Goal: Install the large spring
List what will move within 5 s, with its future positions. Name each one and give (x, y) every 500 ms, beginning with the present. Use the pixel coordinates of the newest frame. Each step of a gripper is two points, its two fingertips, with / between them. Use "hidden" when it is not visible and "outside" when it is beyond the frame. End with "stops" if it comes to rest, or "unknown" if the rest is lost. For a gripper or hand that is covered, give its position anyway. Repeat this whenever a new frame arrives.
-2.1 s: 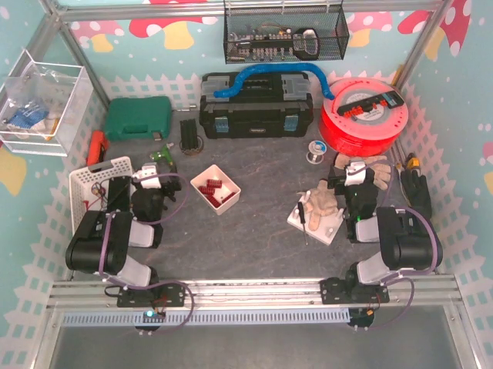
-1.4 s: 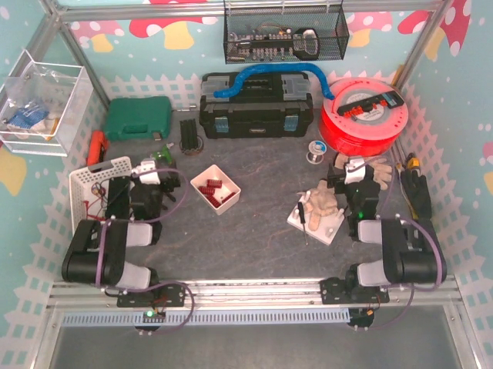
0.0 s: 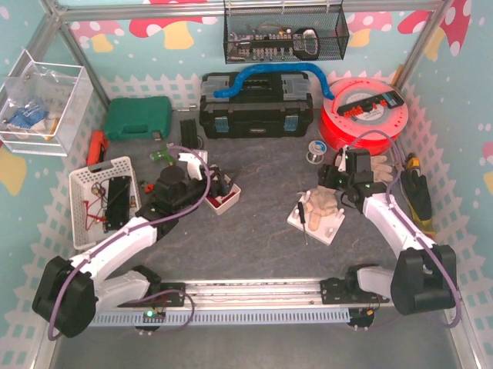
beige work glove: (321, 204) (321, 204) (321, 204) (336, 189) (350, 176) (352, 179) stops
robot's left gripper: (219, 169)/(238, 172) (229, 184)/(250, 191) (227, 180)/(249, 189) (226, 180)/(249, 189) (225, 179)/(248, 188) (222, 176)/(245, 184) (223, 177)/(246, 184) (229, 179)/(250, 190) (220, 175)/(244, 184) stops
robot's right gripper: (319, 171)/(339, 175) (324, 185)/(338, 187) (325, 193)/(336, 197) (332, 184)/(333, 184) (365, 152)/(366, 153) (352, 156)/(370, 164) (342, 158)/(364, 167) (326, 174)/(340, 183) (314, 198)/(322, 204) (310, 206)/(317, 213) (309, 208)/(315, 213)

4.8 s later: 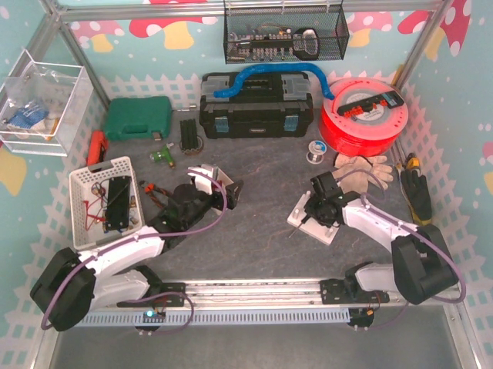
black-handled screwdriver: (306, 218) (308, 218) (320, 198) (330, 176) (329, 173) (326, 172) hidden hidden hidden hidden hidden
robot's left gripper: (218, 174)/(242, 182) (217, 173)/(242, 182) (216, 174)/(241, 181) (216, 174)/(241, 182) (214, 175)/(239, 182) (206, 162)/(224, 153) (219, 176)/(223, 169) (216, 185)/(219, 177) (213, 186)/(217, 177) stops
robot's right gripper: (309, 209)/(316, 215) (310, 208)/(314, 211) (327, 182)/(330, 185) (349, 161)/(351, 165) (340, 171)/(342, 178) (329, 147)/(344, 163) (302, 161)/(328, 169) (306, 165)/(332, 173) stops

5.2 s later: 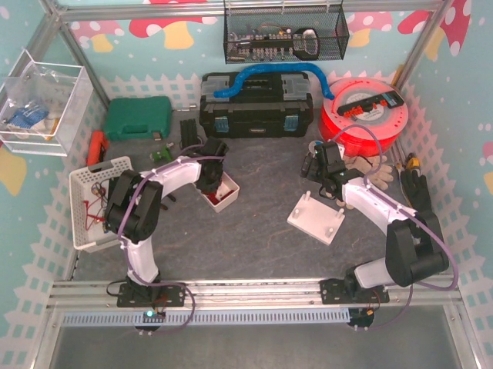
large red spring: (214, 182) (213, 181) (213, 181) (214, 181) (216, 181) hidden (243, 175) (251, 184) (259, 193) (261, 192) (264, 188)
robot's left gripper: (213, 184)/(215, 177) (207, 172)/(208, 167) (212, 183)/(214, 176) (211, 187)/(215, 176) (212, 183)/(215, 176) (217, 153)/(224, 147) (242, 175)/(249, 181) (256, 189)/(261, 197) (257, 190)/(262, 199) (256, 190)/(261, 198) (245, 173)/(266, 197)
robot's right gripper: (306, 165)/(332, 173) (306, 165)/(332, 173) (307, 165)/(332, 173) (307, 165)/(333, 173) (307, 165)/(332, 172) (296, 162)/(317, 164) (273, 169)/(288, 165) (256, 185)/(267, 180) (252, 194)/(261, 189) (255, 193)/(258, 191) (287, 180)/(294, 180)

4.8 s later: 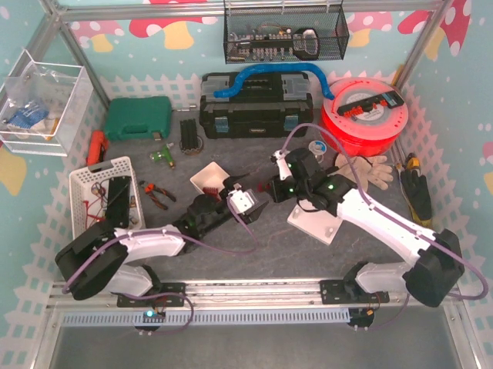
large red spring: (264, 188) hidden (343, 204) (342, 206) (339, 212) stops
robot's left gripper: (250, 176)/(267, 202) (232, 172)/(257, 193) (224, 172)/(251, 190) (225, 174)/(251, 192) (225, 173)/(251, 192) (222, 172)/(249, 190) (197, 147)/(218, 145) (198, 160)/(213, 155) (217, 175)/(224, 162) (214, 187)/(217, 178) (212, 193)/(214, 184)
robot's right gripper: (264, 185)/(270, 183) (319, 186)/(326, 188) (348, 195)/(355, 199) (342, 202)/(349, 205) (339, 208)/(346, 212) (332, 198)/(348, 205) (315, 160)/(341, 166) (302, 163)/(327, 166) (301, 161)/(325, 163) (297, 163)/(322, 165) (297, 163)/(322, 165)

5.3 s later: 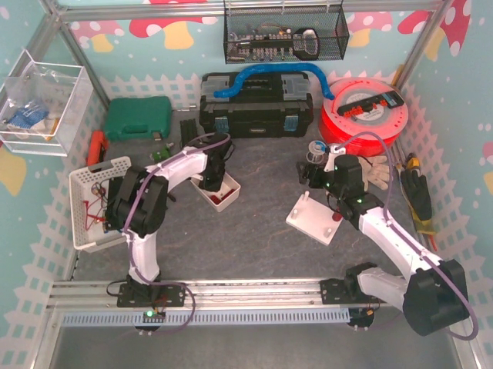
large red spring: hidden hidden hidden hidden (224, 176) (238, 197) (240, 201) (245, 198) (251, 193) hidden hidden
robot's left gripper: (214, 189)/(216, 181) (212, 191)/(214, 182) (211, 187)/(213, 180) (209, 162)/(214, 155) (226, 181)/(233, 183) (239, 198)/(244, 205) (241, 199)/(246, 207) (240, 199)/(246, 206) (232, 185)/(251, 208) stops
robot's right gripper: (298, 163)/(323, 165) (298, 164)/(323, 166) (297, 166)/(322, 167) (293, 162)/(318, 163) (282, 167)/(300, 165) (245, 192)/(256, 185) (232, 201)/(243, 194) (235, 199)/(241, 195) (267, 176)/(275, 174) (308, 177)/(317, 178) (305, 181)/(313, 182)

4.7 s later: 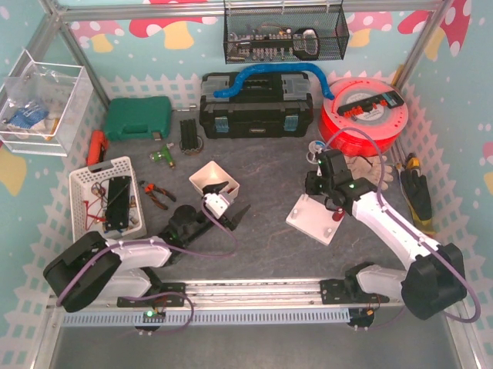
robot's left gripper: (229, 183)/(250, 206) (228, 182)/(249, 205) (228, 182)/(249, 205) (228, 182)/(249, 204) (225, 181)/(247, 202) (206, 163)/(233, 170) (185, 170)/(209, 161) (202, 155)/(213, 147) (211, 175)/(218, 168) (216, 192)/(223, 185) (214, 198)/(221, 191)
robot's right gripper: (308, 179)/(316, 179) (304, 182)/(312, 182) (304, 185)/(312, 185) (301, 190)/(309, 190) (297, 183)/(315, 184) (294, 174)/(321, 171) (294, 176)/(319, 174) (300, 179)/(327, 179) (301, 182)/(328, 180) (300, 178)/(328, 176) (301, 178)/(329, 175)

